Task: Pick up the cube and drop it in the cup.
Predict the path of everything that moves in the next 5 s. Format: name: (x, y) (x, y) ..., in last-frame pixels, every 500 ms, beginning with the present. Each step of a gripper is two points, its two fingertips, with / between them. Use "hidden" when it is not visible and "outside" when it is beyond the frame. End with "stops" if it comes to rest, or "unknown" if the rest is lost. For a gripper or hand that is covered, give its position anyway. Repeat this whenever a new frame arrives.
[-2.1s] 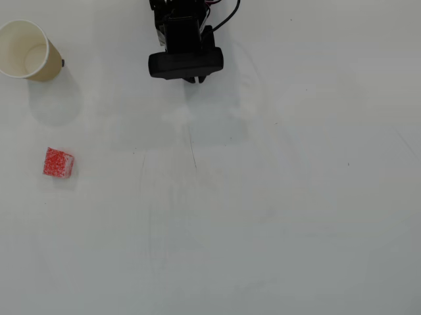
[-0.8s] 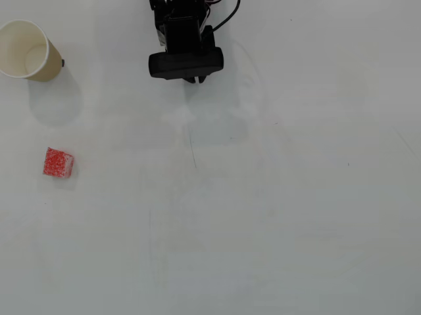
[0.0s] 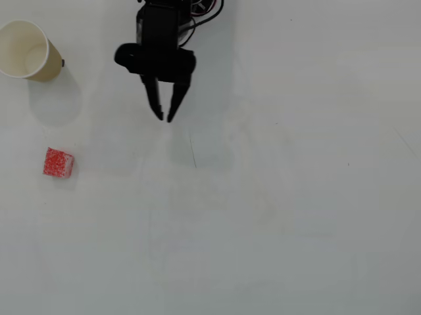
gripper: (167, 122)/(166, 122) (131, 115)/(130, 115) (116, 109)/(116, 109) (106, 111)/(102, 109) (106, 107)/(80, 90) (89, 111)/(60, 89) (72, 132)/(41, 110) (84, 151)/(51, 134) (82, 165)/(45, 147) (79, 172)/(43, 154) (73, 174)/(38, 156)

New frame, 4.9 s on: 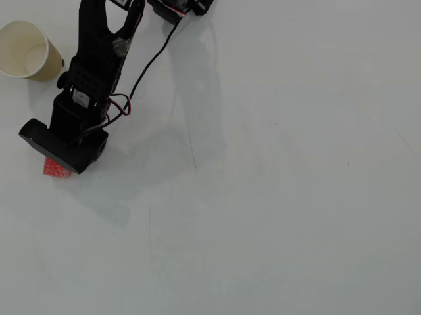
red speckled cube: (59, 163) (59, 163) (54, 163) hidden hidden hidden hidden (28, 108) (26, 86) (22, 61) (16, 44)
gripper: (74, 173)/(38, 155) (71, 176)/(35, 158) (62, 180)/(27, 161) (58, 181)/(25, 162) (57, 174)/(47, 168) (57, 172)/(47, 166) (46, 157)/(36, 151) (32, 143)/(21, 135) (24, 107)/(13, 97) (14, 71)/(5, 59) (2, 51)/outside

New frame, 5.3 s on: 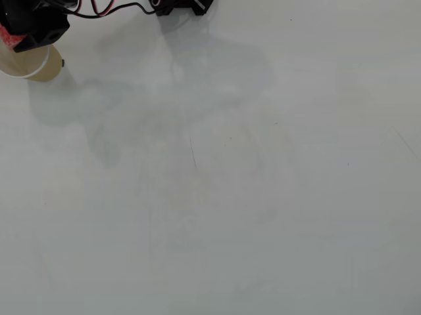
red speckled cube: (13, 34) (17, 40) (21, 47) (22, 50) (32, 59) stops
gripper: (8, 50)/(0, 38) (11, 51)/(4, 39) (17, 62)/(9, 51) (21, 69)/(9, 54) (21, 69)/outside (22, 68)/outside (17, 70)/outside (10, 64)/(10, 64) (15, 95)/(15, 95) (61, 131)/(61, 131) (130, 133)/(130, 133)

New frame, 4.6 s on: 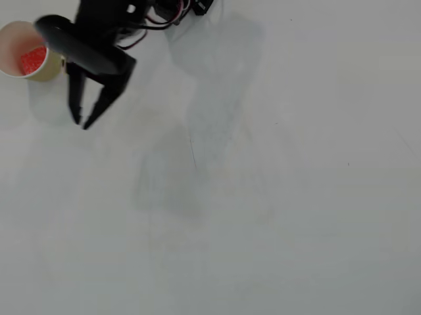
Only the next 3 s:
gripper: (81, 134)/(81, 134) (138, 131)/(138, 131) (164, 124)/(164, 124) (171, 118)/(171, 118) (176, 112)/(176, 112) (190, 96)/(190, 96) (193, 89)/(193, 89)

